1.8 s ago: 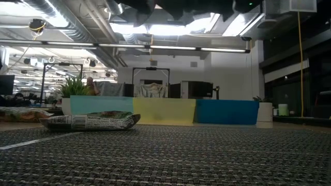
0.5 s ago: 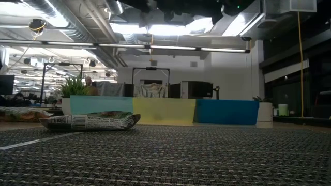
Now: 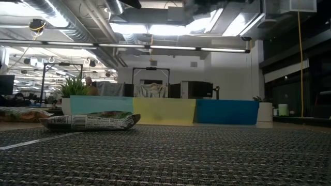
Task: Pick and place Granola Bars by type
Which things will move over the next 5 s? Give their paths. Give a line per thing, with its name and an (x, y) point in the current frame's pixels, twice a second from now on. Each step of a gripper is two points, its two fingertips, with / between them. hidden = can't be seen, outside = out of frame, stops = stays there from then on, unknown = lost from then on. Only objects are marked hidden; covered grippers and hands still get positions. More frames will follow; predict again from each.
dark and silver granola bar: (203, 5) (213, 22) (213, 37) (211, 59) (209, 80) (206, 101) hidden hidden hidden hidden hidden
robot's left gripper: (136, 4)/(140, 8) (137, 6)/(140, 10) (137, 7)/(141, 10) (136, 8)/(141, 11) (136, 8)/(141, 11) (136, 8)/(141, 11) (137, 9)/(141, 11) (137, 9)/(141, 12) (137, 10)/(141, 12) stops
robot's right gripper: outside (205, 11)/(205, 12) (205, 30)/(205, 31) (201, 62)/(201, 62) (201, 88)/(201, 88) (196, 99)/(197, 100) (194, 103)/(195, 104) (197, 93)/(200, 96) (214, 27)/(215, 32) outside (275, 0)/(275, 1)

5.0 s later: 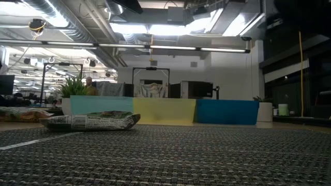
green and white granola bar: (91, 121) (91, 121) (91, 121) (91, 121) (91, 121) (91, 121) (91, 121) (95, 115) (117, 83) (129, 64) (127, 60)
robot's left gripper: (137, 12)/(141, 13) (137, 13)/(141, 13) (137, 14)/(141, 13) (138, 14)/(141, 13) (116, 61)/(115, 58) (108, 93)/(105, 87) (104, 120)/(101, 119) (101, 122)/(100, 122) (121, 83)/(121, 83) (137, 65)/(137, 65) (129, 45)/(130, 45)
robot's right gripper: (275, 0)/(275, 1) (294, 4)/(294, 4) (284, 30)/(283, 30) (281, 32)/(280, 32) (277, 34)/(276, 35) stops

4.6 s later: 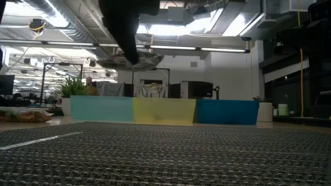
green and white granola bar: (130, 61) (126, 60) (121, 58) (116, 75) hidden hidden hidden hidden hidden hidden hidden
robot's left gripper: (135, 63)/(135, 63) (128, 43)/(128, 43) (124, 49)/(124, 49) (118, 72)/(119, 72) (116, 97)/(116, 97) (116, 106)/(116, 106) (113, 103)/(115, 104) (100, 69)/(101, 68) (71, 50)/(71, 47) (52, 60)/(50, 57) (31, 88)/(26, 87)

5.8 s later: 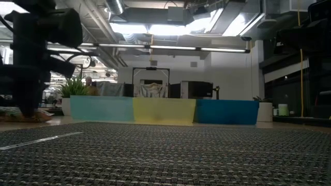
green and orange granola bar: (22, 115) (28, 110) (35, 104) (66, 88) (96, 72) (120, 60) (116, 71) (114, 96) (113, 100) hidden hidden
robot's left gripper: (33, 114)/(28, 117) (35, 116)/(33, 119) (51, 107)/(51, 107) (88, 79)/(88, 79) (127, 66)/(128, 65) (130, 53)/(131, 52) (124, 71)/(125, 71) (123, 92)/(124, 92) (120, 101)/(121, 101) (118, 102)/(121, 102) (121, 87)/(125, 87)

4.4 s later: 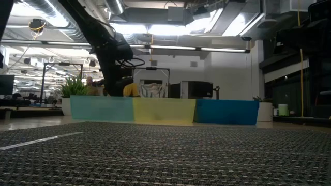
gray woven placemat: (165, 152) (165, 152) (165, 152) (165, 152) (165, 152) (165, 152) (165, 152) (165, 152) (165, 152) (165, 152) (181, 152)
robot's left gripper: (119, 102)/(121, 102) (120, 93)/(124, 93) (122, 61)/(125, 58) (117, 41)/(118, 34) (46, 3)/outside outside outside outside outside outside outside

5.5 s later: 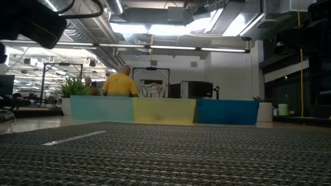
green and silver granola bar: (3, 117) (2, 117) (2, 117) (5, 97) (9, 78) (26, 49) (71, 59) (99, 68) (105, 79) (117, 90) hidden
robot's left gripper: outside outside outside outside outside (36, 52)/(36, 52) (84, 60)/(84, 60) (103, 69)/(103, 69) (108, 75)/(108, 75) (124, 86)/(124, 86) (125, 102)/(125, 102)

